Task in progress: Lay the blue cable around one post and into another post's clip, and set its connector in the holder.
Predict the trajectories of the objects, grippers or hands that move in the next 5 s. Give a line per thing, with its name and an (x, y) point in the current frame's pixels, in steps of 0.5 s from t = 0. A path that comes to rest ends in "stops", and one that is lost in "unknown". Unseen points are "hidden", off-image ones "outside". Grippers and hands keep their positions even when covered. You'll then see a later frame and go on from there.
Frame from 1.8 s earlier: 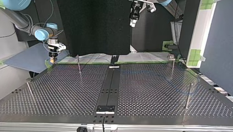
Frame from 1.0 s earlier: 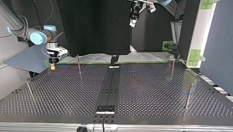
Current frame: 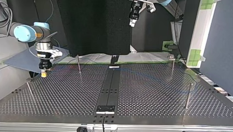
blue cable: (134, 71) (129, 69) (127, 67) (124, 67) (122, 66) (120, 66) (121, 66) stops
robot's right gripper: (46, 74) (41, 74) (35, 72) (30, 70) (28, 69) (26, 73) (29, 74) (29, 76) (32, 77) (32, 76) (28, 76)

